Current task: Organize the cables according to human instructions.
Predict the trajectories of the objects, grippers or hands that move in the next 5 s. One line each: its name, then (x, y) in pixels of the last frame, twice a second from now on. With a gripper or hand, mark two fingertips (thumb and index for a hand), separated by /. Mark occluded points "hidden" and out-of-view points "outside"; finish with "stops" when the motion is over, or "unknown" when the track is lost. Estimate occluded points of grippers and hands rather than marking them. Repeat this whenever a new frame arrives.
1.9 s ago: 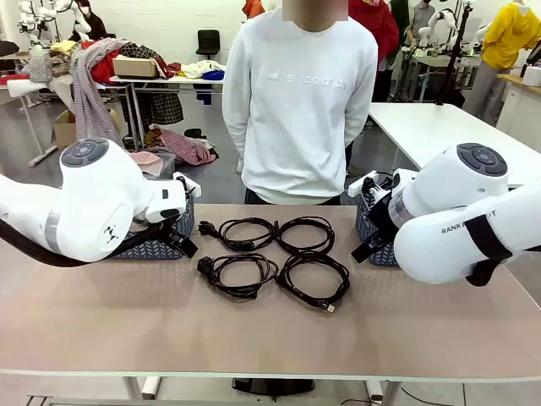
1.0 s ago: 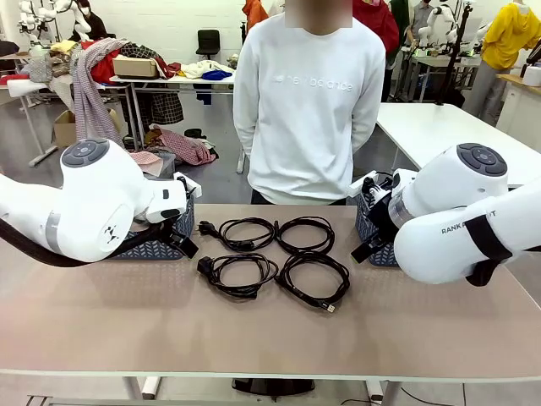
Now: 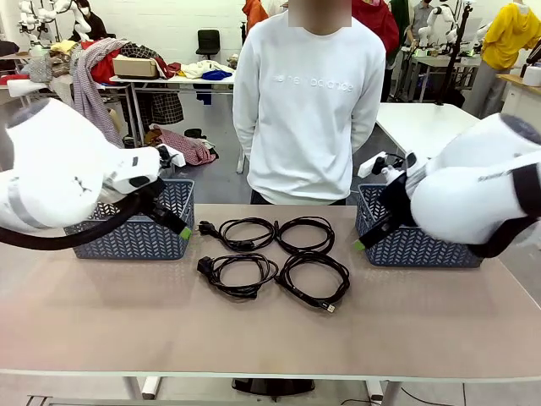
hand on the left: outside outside outside outside (238, 196)/(236, 202) (236, 206)/(232, 213) (210, 195)/(202, 206) (177, 179)/(166, 194) (154, 173)/(140, 192) (153, 175)/(139, 193) (152, 177)/(138, 195)
robot's left gripper: (186, 235)/(163, 219) (170, 228)/(155, 212) (164, 218)/(151, 204) stops
robot's right gripper: (380, 229)/(358, 246) (398, 216)/(380, 229) (399, 210)/(385, 220) stops

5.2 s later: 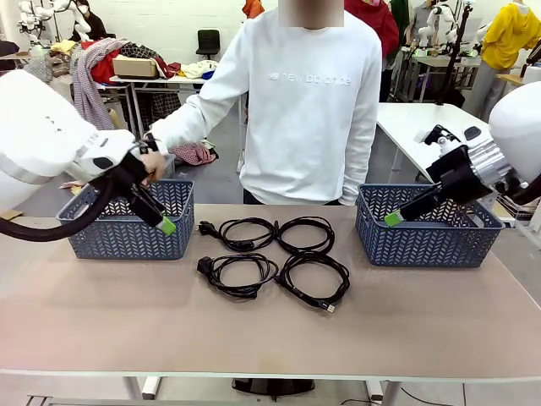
robot's left gripper: (172, 230)/(163, 211) (193, 256)/(204, 229) (195, 264)/(211, 237) (197, 266)/(214, 239) (196, 273)/(219, 246) (201, 285)/(228, 261) (208, 288)/(234, 266) (210, 291)/(236, 269) (211, 293)/(237, 270) (211, 296)/(237, 274) (216, 297)/(230, 284)

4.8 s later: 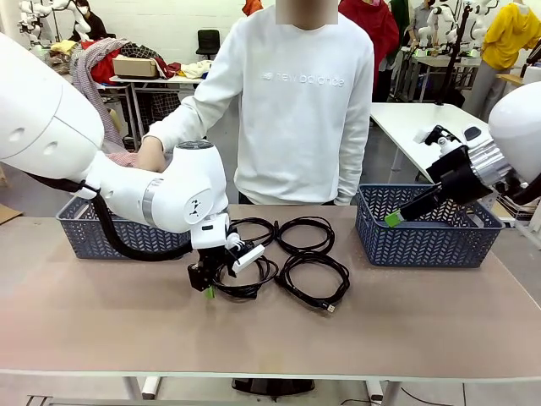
coiled black power cord: (240, 276) (240, 276) (239, 275) (235, 261) (226, 225) (215, 194) (194, 171) (173, 163) (173, 166) (159, 172) (143, 182)
hand on the left: (155, 181)/(142, 202) (157, 179)/(144, 200) (173, 169)/(164, 187) (229, 146)/(232, 156) (234, 187)/(232, 196) (238, 206)/(234, 214) (239, 210)/(235, 219) stops
robot's left gripper: (214, 297)/(234, 280) (219, 295)/(226, 289) (220, 294)/(225, 290) (217, 279)/(222, 275) (212, 245)/(216, 241) (207, 210)/(210, 206) (184, 185)/(186, 180) (165, 180)/(167, 175) (169, 183)/(171, 178) (156, 188)/(158, 184) (138, 201)/(140, 196)

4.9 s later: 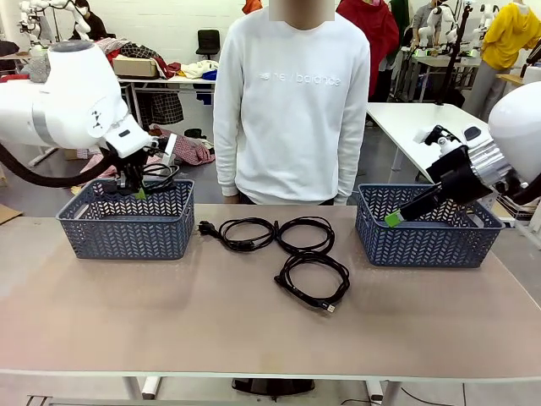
coiled black power cord: (144, 181) (143, 188) (142, 207) (142, 229) stops
robot's left gripper: (140, 197)/(142, 193) (137, 206)/(138, 202) (138, 210)/(141, 201) (135, 213)/(142, 195) (135, 217)/(146, 195) (134, 217)/(145, 195) (136, 217)/(147, 195) (163, 215)/(168, 193) (188, 234)/(189, 210) (183, 249)/(183, 223) (183, 250)/(184, 224)

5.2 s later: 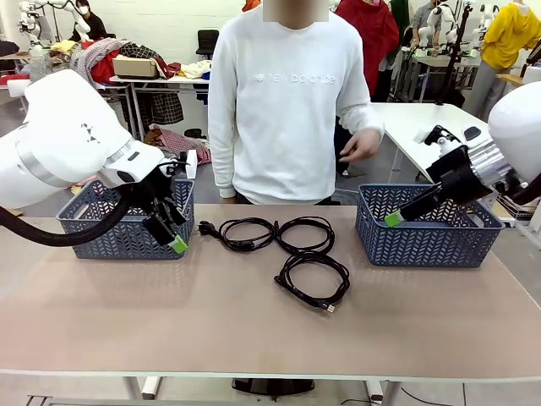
hand on the right: (341, 153)/(340, 161) (394, 161)/(414, 176) (390, 162)/(410, 178) (395, 165)/(414, 181) (398, 168)/(417, 183) stops
robot's right gripper: (403, 213)/(387, 222) (403, 213)/(387, 222) (403, 213)/(387, 222) (400, 215)/(384, 225) (369, 230)/(352, 243) (341, 249)/(326, 265) (334, 255)/(320, 272) (332, 256)/(318, 273) (321, 269)/(308, 287) (310, 280)/(295, 298) (309, 285)/(293, 305)

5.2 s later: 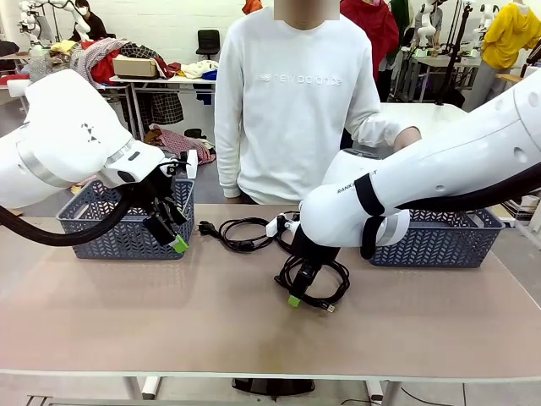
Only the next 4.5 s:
coiled black cable with silver connector: (313, 281) (313, 281) (313, 281) (313, 281) (310, 281) (308, 276) (319, 251) (346, 216) (371, 194) (373, 190)
hand on the right: (402, 166)/(421, 183) (401, 166)/(421, 183) (401, 165)/(421, 182) (402, 165)/(421, 182) (401, 165)/(420, 182) (382, 163)/(394, 177) outside outside outside outside
robot's right gripper: (307, 286)/(291, 306) (308, 286)/(293, 308) (305, 289)/(290, 311) (300, 293)/(291, 306) (297, 299)/(296, 299) (298, 302)/(296, 305) (311, 270)/(309, 273) (353, 236)/(354, 239) (382, 208)/(384, 211) (381, 208)/(382, 211)

